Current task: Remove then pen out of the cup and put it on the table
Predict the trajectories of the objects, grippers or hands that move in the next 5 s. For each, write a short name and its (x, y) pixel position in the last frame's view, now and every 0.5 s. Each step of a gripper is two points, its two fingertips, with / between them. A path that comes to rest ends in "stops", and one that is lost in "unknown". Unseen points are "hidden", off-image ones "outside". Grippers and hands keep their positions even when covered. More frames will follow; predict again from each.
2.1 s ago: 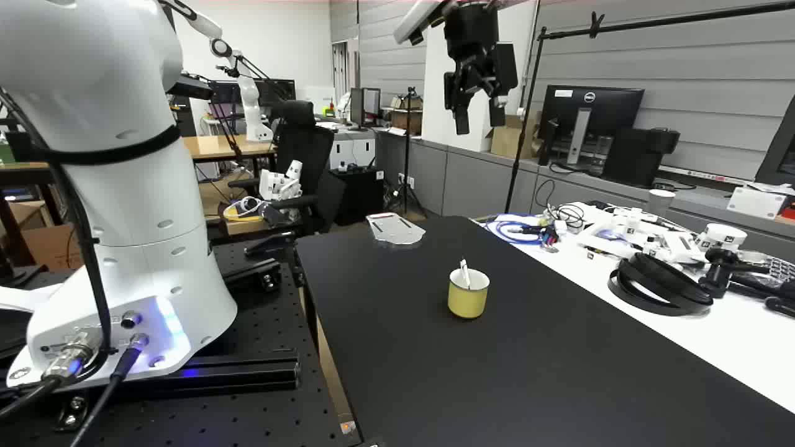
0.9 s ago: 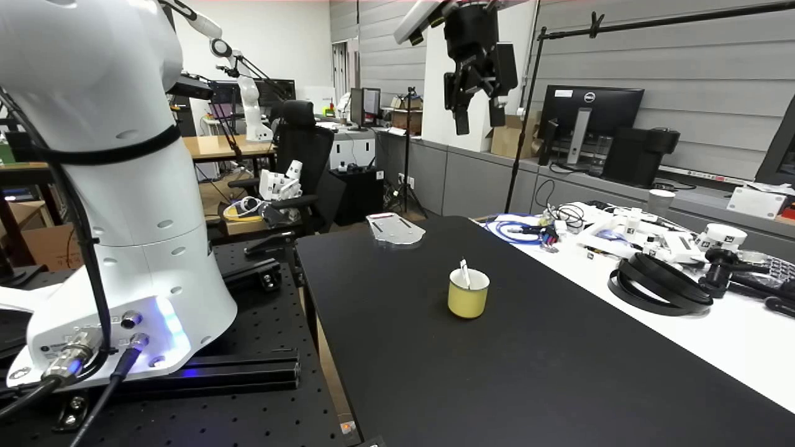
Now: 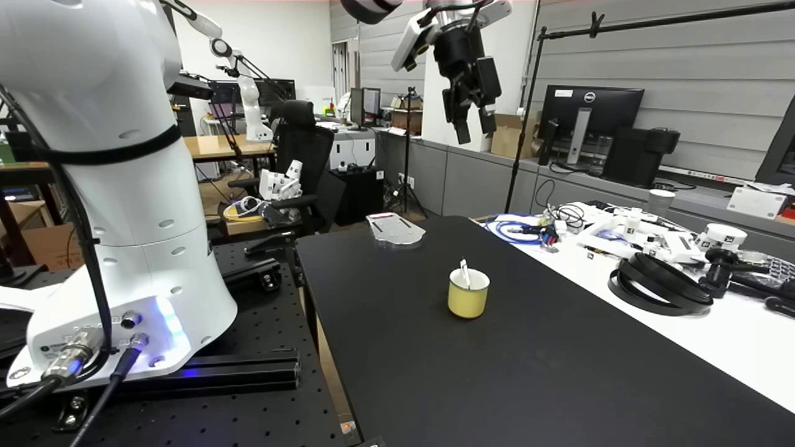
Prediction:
gripper: (491, 131)/(467, 142) (476, 148)/(462, 154) (475, 173)/(463, 175) (477, 177)/(464, 178) (477, 181)/(464, 183) (473, 194)/(460, 196) (480, 210)/(472, 213) (474, 227)/(468, 229) (472, 239)/(467, 240) (470, 248)/(465, 249) (468, 252)/(464, 253)

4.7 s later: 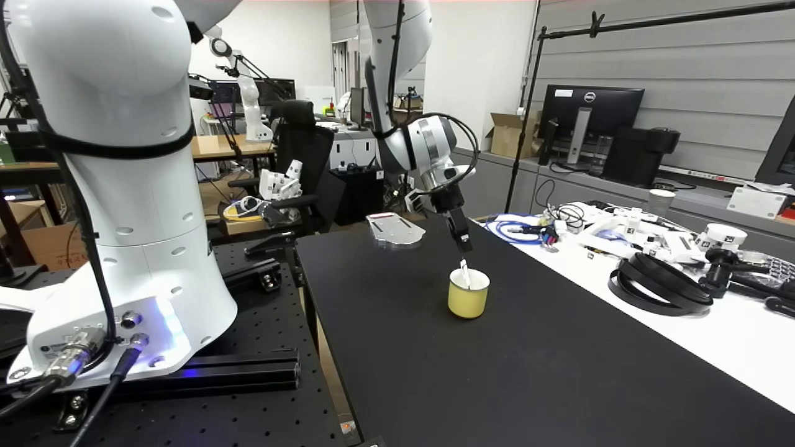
white marker pen with black cap: (468, 283) (468, 283) (468, 283) (468, 284) (467, 284) (468, 283) (471, 273) (479, 254) (486, 236) (484, 226) (456, 232)
gripper: (469, 250)/(465, 251) (469, 253)/(465, 254) (471, 258)/(468, 258) (466, 260)/(464, 261) (464, 266)/(463, 266) (463, 268)/(462, 268) (470, 259)/(469, 259) (481, 236)/(481, 236) (489, 211)/(488, 211) (489, 204)/(488, 204) (462, 216)/(461, 215)

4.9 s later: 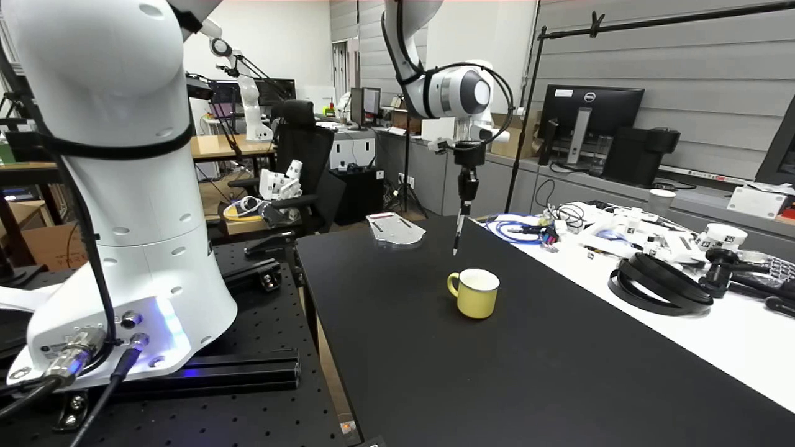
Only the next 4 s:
white marker pen with black cap: (460, 230) (433, 248) (418, 260) (406, 270) stops
gripper: (467, 213)/(466, 212) (443, 234)/(441, 233) (430, 248)/(429, 247) (421, 261)/(420, 260) (421, 268)/(419, 267) (426, 268)/(424, 265) (434, 260)/(427, 251) (447, 231)/(435, 221) (449, 224)/(436, 214)

